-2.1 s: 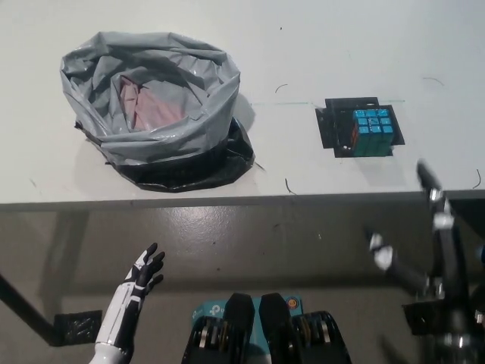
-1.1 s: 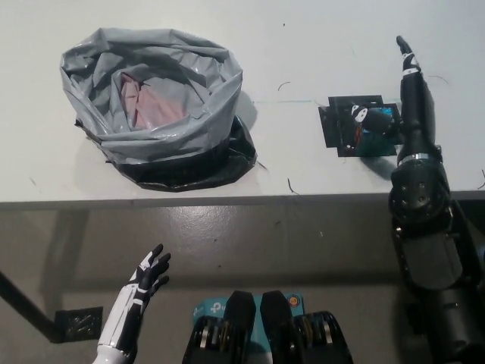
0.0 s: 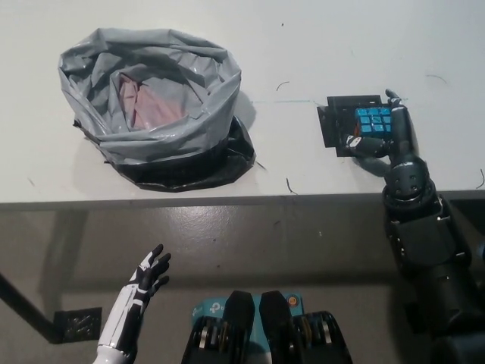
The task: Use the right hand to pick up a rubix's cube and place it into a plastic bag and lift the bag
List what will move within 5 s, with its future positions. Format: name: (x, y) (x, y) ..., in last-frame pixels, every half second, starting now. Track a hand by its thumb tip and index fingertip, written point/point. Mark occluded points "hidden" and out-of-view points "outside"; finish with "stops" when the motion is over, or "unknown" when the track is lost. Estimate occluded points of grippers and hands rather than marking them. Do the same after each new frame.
Rubik's cube: (375, 132) (380, 126) (391, 105) (357, 58) (259, 2) (167, 9) (161, 48) (150, 92) (146, 111) (154, 113) (155, 114)
left robot hand: (155, 266)/(161, 245) (155, 265)/(162, 244) (155, 263)/(162, 242) (156, 263)/(163, 242) (158, 264)/(165, 243) (161, 265)/(169, 243) (163, 262)/(172, 240) (165, 261)/(175, 238) (167, 261)/(177, 238) stops
right robot hand: (341, 141)/(387, 91) (362, 126)/(393, 94) (391, 93)/(408, 86) (400, 70)/(418, 68) outside (144, 11)/(186, 0) (141, 45)/(162, 9) (134, 99)/(152, 42) (138, 92)/(163, 39) (151, 44)/(186, 7) (166, 31)/(206, 0)

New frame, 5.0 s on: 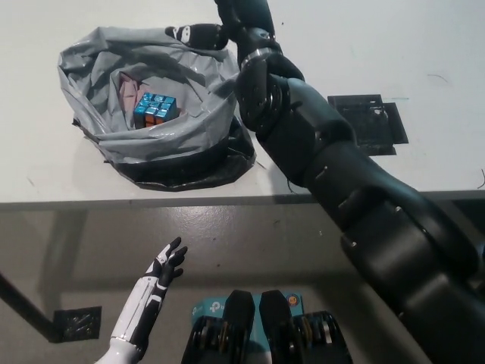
grey and black plastic bag: (157, 111) (157, 111) (157, 111) (158, 110) (157, 110) (154, 112) (155, 110) (152, 90) (151, 50) hidden hidden
left robot hand: (169, 261)/(180, 238) (169, 261)/(180, 238) (169, 262)/(181, 239) (171, 262)/(181, 239) (172, 261)/(182, 239) (173, 260)/(184, 237) (176, 257)/(187, 233) (177, 256)/(188, 232) (178, 256)/(190, 232) (179, 257)/(191, 233) (180, 259)/(192, 236)
right robot hand: (166, 31)/(206, 0) (181, 64)/(225, 2) (203, 96)/(238, 30) (209, 108)/(248, 59) (206, 109)/(247, 94) (217, 111)/(231, 120) (225, 102)/(233, 110) (209, 38)/(218, 46) outside outside outside

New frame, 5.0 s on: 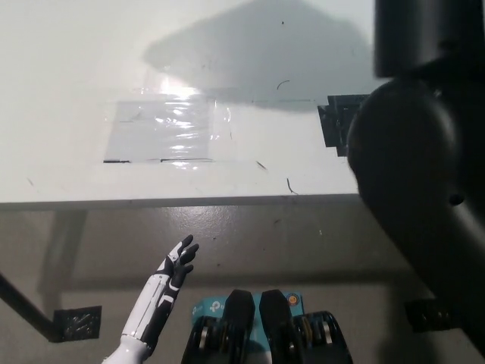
grey and black plastic bag: hidden hidden hidden (193, 81) (214, 109) (229, 108) stops
left robot hand: (180, 259)/(192, 236) (180, 259)/(192, 236) (180, 260)/(192, 236) (180, 262)/(192, 238) (180, 264)/(192, 241) (181, 264)/(193, 240) (183, 260)/(195, 236) (185, 254)/(198, 231) (185, 248)/(199, 225) (184, 238)/(198, 215) (175, 243)/(188, 220)
right robot hand: outside outside outside outside (282, 71)/(292, 77) (315, 102)/(341, 86) (318, 102)/(361, 67) outside outside (371, 121)/(424, 36) (370, 247)/(426, 172)

